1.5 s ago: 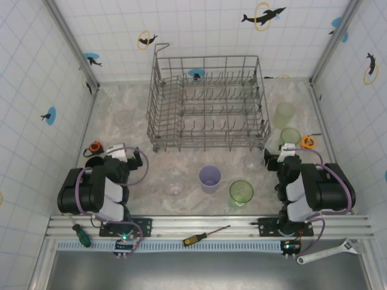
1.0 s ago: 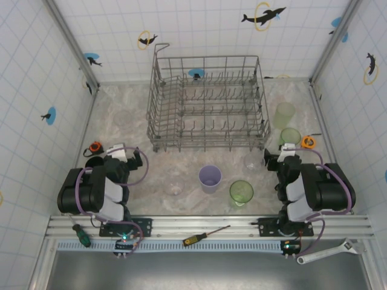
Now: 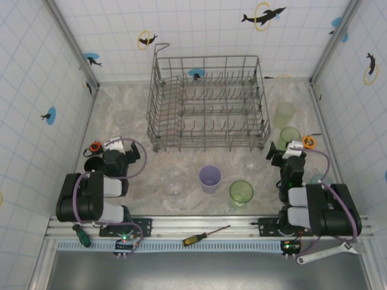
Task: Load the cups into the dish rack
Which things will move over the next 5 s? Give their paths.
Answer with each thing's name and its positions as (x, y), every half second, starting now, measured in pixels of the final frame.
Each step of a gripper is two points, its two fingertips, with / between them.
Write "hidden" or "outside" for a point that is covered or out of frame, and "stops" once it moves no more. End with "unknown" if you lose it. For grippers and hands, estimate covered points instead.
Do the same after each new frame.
short green translucent cup: (290, 139) hidden hidden hidden (290, 139) (290, 139) (290, 139) (290, 139) (290, 139) (290, 139) (276, 127)
robot's left gripper: (114, 148)/(133, 143) (112, 145)/(131, 138) (105, 138)/(123, 126) (115, 134)/(133, 125) (128, 136)/(144, 130) (125, 136)/(143, 131) (124, 136)/(142, 131) (122, 136)/(141, 131) (122, 137)/(141, 132) (121, 135)/(140, 130) (119, 129)/(139, 123)
robot's right gripper: (273, 143)/(295, 147) (280, 139)/(302, 145) (280, 128)/(302, 136) (269, 129)/(291, 135) (248, 144)/(271, 145) (249, 151)/(273, 152) (274, 135)/(298, 141) (275, 137)/(294, 141) (278, 135)/(289, 137) (282, 135)/(283, 135) (287, 128)/(288, 129)

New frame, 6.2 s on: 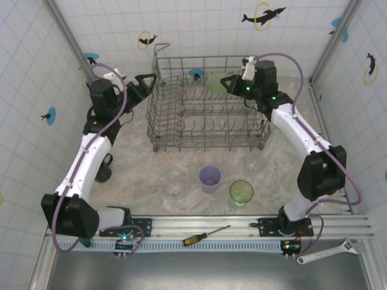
short green translucent cup: (220, 83) (209, 82) (197, 81) (191, 81) (194, 84) (199, 82) (204, 79) (204, 80) (199, 85) hidden hidden
robot's left gripper: (145, 87)/(156, 76) (170, 83)/(178, 71) (181, 82)/(186, 69) (182, 80)/(185, 70) (186, 82)/(188, 73) (186, 74)/(191, 66) (193, 63)/(205, 58) (193, 69)/(207, 69) (193, 80)/(206, 81) (195, 83)/(208, 84) (195, 83)/(208, 85)
robot's right gripper: (222, 81)/(222, 81) (211, 76)/(211, 76) (205, 76)/(205, 77) (199, 81)/(199, 81) (199, 81)/(199, 83) (218, 85)/(220, 89) (230, 100)/(246, 103) (243, 108)/(262, 109) (247, 111)/(265, 113) stops

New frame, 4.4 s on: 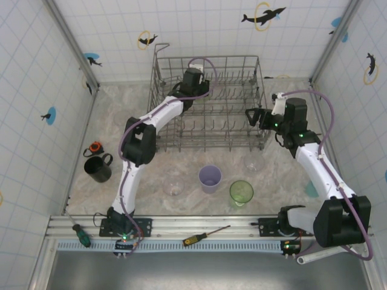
robot's left gripper: (195, 83)/(208, 84) (195, 83)/(208, 84) (194, 85)/(209, 87) (188, 83)/(208, 85) (179, 73)/(200, 72) (166, 106)/(186, 106) (160, 114)/(180, 114) (157, 117)/(177, 117) (155, 113)/(176, 112) (156, 109)/(177, 108) (162, 104)/(183, 102)
robot's right gripper: (247, 111)/(265, 113) (247, 111)/(265, 113) (248, 112)/(266, 114) (248, 112)/(266, 116) (257, 108)/(277, 113) (268, 96)/(290, 103) (271, 93)/(289, 99) (271, 104)/(282, 107) (275, 112)/(277, 113) (279, 107)/(280, 107) (283, 77)/(284, 77)

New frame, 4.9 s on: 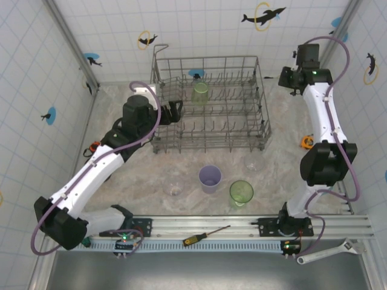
tall pale green frosted cup: hidden (253, 82) (232, 92) (219, 79) (206, 83) (203, 86) (205, 82) (213, 76) (219, 77) (221, 84) (225, 87)
robot's left gripper: (160, 104)/(181, 103) (173, 94)/(194, 92) (174, 87)/(187, 79) (186, 85)/(194, 74) (190, 80)/(194, 68) (199, 83)/(202, 74) (199, 82)/(201, 74) (204, 68)/(209, 61) (212, 66)/(222, 62) (212, 75)/(224, 74) (220, 76)/(233, 79)
robot's right gripper: (287, 79)/(288, 80) (251, 78)/(252, 78) (234, 89)/(234, 89) (226, 77)/(226, 77) (216, 81)/(216, 82) (213, 84)/(213, 84) (219, 82)/(217, 86) (241, 84)/(250, 89) (260, 100)/(278, 105) (267, 113)/(288, 118) (266, 117)/(288, 121)

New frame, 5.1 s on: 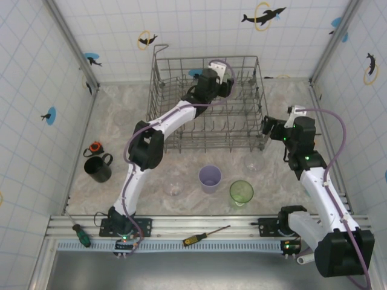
tall pale green frosted cup: (227, 88) (227, 90) (224, 82) (223, 87) (223, 89) hidden hidden hidden (223, 95) stops
robot's left gripper: (221, 77)/(233, 81) (222, 79)/(234, 84) (221, 62)/(235, 66) (219, 65)/(233, 69) (217, 76)/(230, 81) (219, 85)/(231, 90) (218, 85)/(230, 90) (214, 82)/(231, 90) (212, 79)/(231, 86) (205, 63)/(228, 69) (183, 92)/(206, 97)
robot's right gripper: (266, 117)/(288, 121) (267, 117)/(289, 120) (267, 116)/(289, 120) (266, 117)/(288, 120) (266, 117)/(288, 120) (266, 117)/(288, 120) (266, 117)/(288, 120) (265, 117)/(287, 120) (264, 117)/(286, 120) (264, 116)/(285, 120) (275, 118)/(297, 128)

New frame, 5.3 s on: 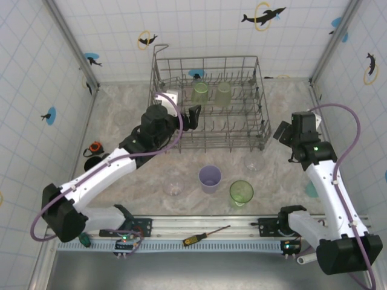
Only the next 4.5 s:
teal translucent cup: (319, 185) (319, 185) (319, 185) (319, 185) (316, 181) hidden hidden (301, 111) (286, 98) (262, 97)
robot's left gripper: (178, 103)/(200, 107) (171, 120)/(192, 125) (172, 125)/(193, 130) (173, 128)/(193, 132) (174, 130)/(194, 134) (174, 131)/(195, 135) (177, 117)/(198, 120) (185, 103)/(207, 106) (198, 83)/(218, 82) (205, 80)/(218, 72)
robot's right gripper: (282, 129)/(305, 140) (296, 151)/(319, 164) (301, 161)/(323, 175) (301, 170)/(315, 180) (304, 177)/(305, 177) (303, 165)/(304, 166) (304, 133)/(305, 134) (293, 106)/(293, 107) (280, 92)/(281, 92) (253, 89)/(254, 90)

